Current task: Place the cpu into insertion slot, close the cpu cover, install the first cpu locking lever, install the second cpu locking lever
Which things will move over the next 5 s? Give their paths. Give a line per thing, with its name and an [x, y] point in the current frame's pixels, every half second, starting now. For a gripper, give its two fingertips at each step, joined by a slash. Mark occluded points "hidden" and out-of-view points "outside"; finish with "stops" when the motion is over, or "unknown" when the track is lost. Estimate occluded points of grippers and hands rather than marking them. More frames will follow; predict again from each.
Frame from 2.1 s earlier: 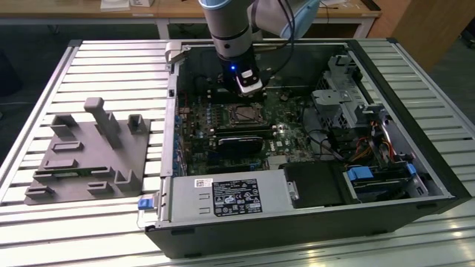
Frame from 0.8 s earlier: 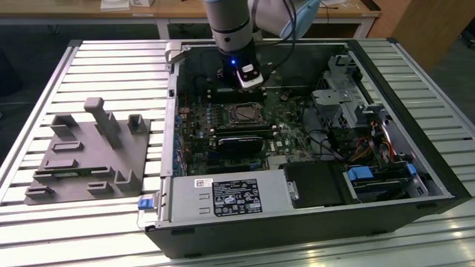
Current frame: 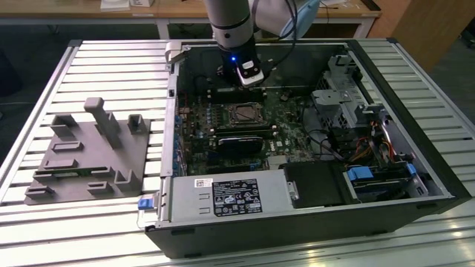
gripper: [249, 98]/[248, 98] [247, 99]/[247, 99] [245, 100]/[244, 100] [245, 103]/[245, 103] [245, 106]/[245, 106] [246, 109]/[246, 109] [247, 113]/[246, 113] [247, 115]/[247, 115] [247, 115]/[247, 115] [247, 112]/[247, 112] [248, 109]/[247, 109]

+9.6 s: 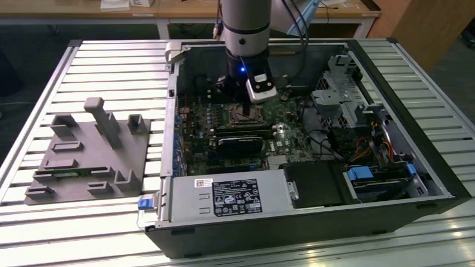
gripper: [247, 117]/[247, 116] [248, 119]/[248, 119] [249, 120]/[249, 120] [249, 120]/[248, 120] [248, 120]/[248, 120] [248, 121]/[248, 121] [248, 123]/[247, 123] [245, 125]/[245, 125] [243, 127]/[243, 127] stops

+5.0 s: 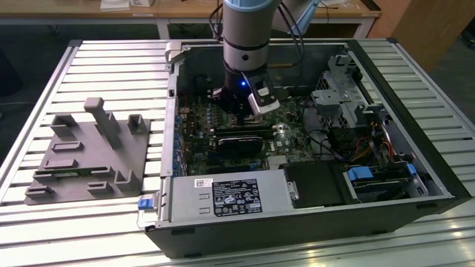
gripper: [241, 127]/[241, 127] [240, 127]/[240, 127] [239, 127]/[239, 127] [238, 127]/[238, 127] [237, 126]/[237, 126] [237, 129]/[237, 129] [235, 128]/[235, 128] [234, 129]/[233, 129] [232, 128]/[231, 128] stops

